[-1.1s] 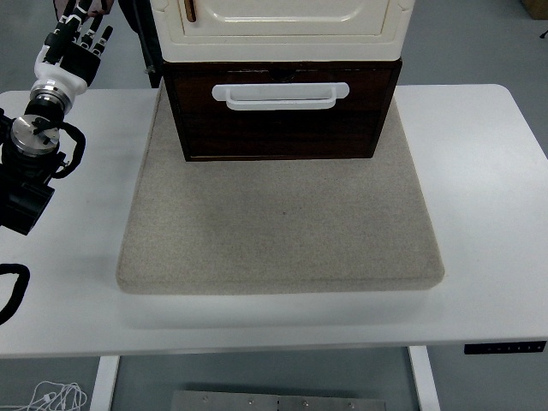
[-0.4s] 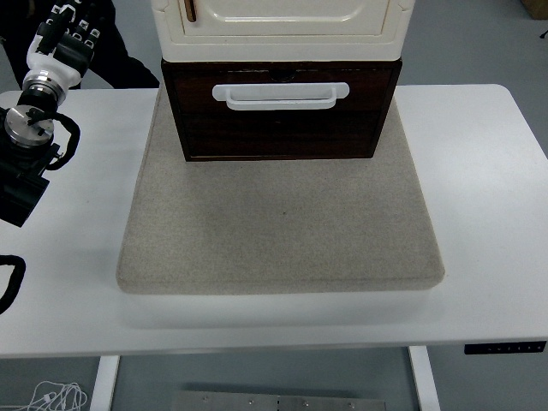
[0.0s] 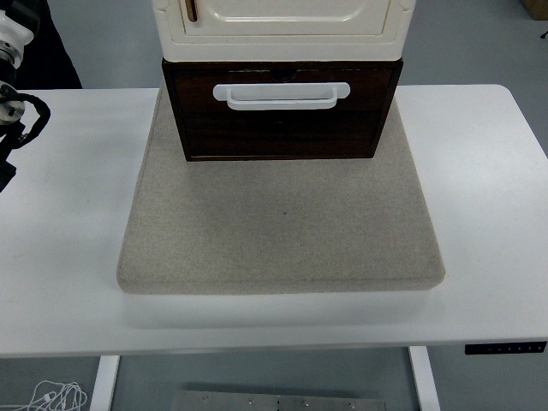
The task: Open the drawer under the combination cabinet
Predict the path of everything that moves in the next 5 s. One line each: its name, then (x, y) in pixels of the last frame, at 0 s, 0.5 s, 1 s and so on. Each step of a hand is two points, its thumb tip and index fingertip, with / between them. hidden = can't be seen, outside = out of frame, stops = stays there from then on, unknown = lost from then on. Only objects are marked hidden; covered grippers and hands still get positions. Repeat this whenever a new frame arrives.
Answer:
black and white robot hand: outside outside outside outside (281, 140)/(339, 63) (282, 145)/(313, 78) (278, 143)/(306, 82) (273, 144)/(297, 82) (272, 148)/(297, 87) (268, 155)/(295, 97) (270, 161)/(301, 104)

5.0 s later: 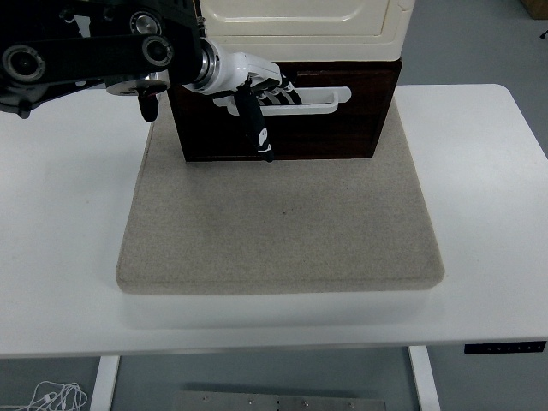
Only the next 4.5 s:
dark wooden drawer with white handle: (283, 98) (284, 104) (285, 108) (286, 111) stops
black and white robot hand: (270, 161)/(301, 104) (272, 170)/(308, 116) (277, 176)/(318, 123) (278, 183)/(325, 132) (280, 194)/(334, 145) (294, 199)/(358, 150) outside outside outside outside

